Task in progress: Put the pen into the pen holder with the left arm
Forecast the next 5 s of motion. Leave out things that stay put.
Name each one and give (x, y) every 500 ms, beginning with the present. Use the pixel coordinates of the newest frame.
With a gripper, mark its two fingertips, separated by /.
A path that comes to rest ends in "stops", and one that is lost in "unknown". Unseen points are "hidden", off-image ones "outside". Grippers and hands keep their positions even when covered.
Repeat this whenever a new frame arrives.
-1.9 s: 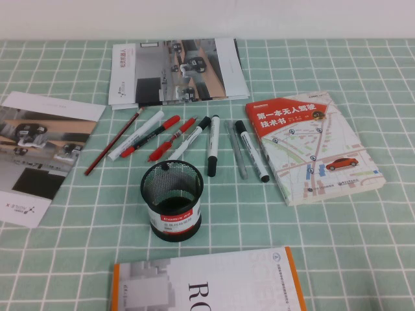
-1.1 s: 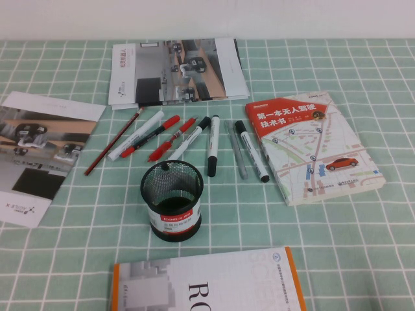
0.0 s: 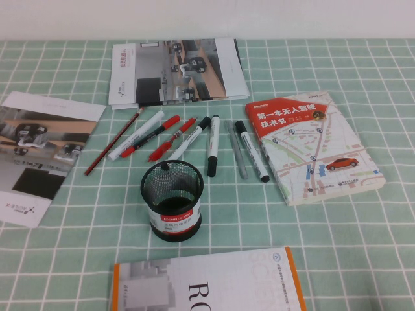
red pencil with eraser: (114, 141) (114, 141) (114, 141) (114, 141) (114, 141) (114, 141) (114, 141) (114, 141) (108, 129) (101, 117) (67, 74)
black robot gripper: outside outside outside (54, 106)/(73, 92) (107, 119)/(126, 102) (113, 139)/(131, 123) (113, 146)/(129, 133) (114, 143)/(121, 138) (107, 132)/(113, 128) (99, 122)/(106, 117) (61, 78)/(69, 80)

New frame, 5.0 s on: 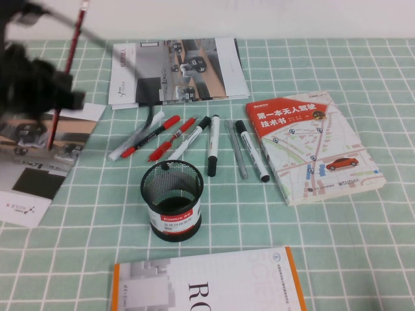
red pencil with eraser: (67, 74) (68, 111) (114, 122) (160, 134) (190, 169) stops
black robot gripper: (61, 78)/(69, 80) (64, 126)/(73, 128) (109, 133)/(119, 136) (155, 139)/(165, 143) (136, 136)/(158, 140) (121, 129)/(132, 132) (96, 158)/(105, 162) outside outside outside outside

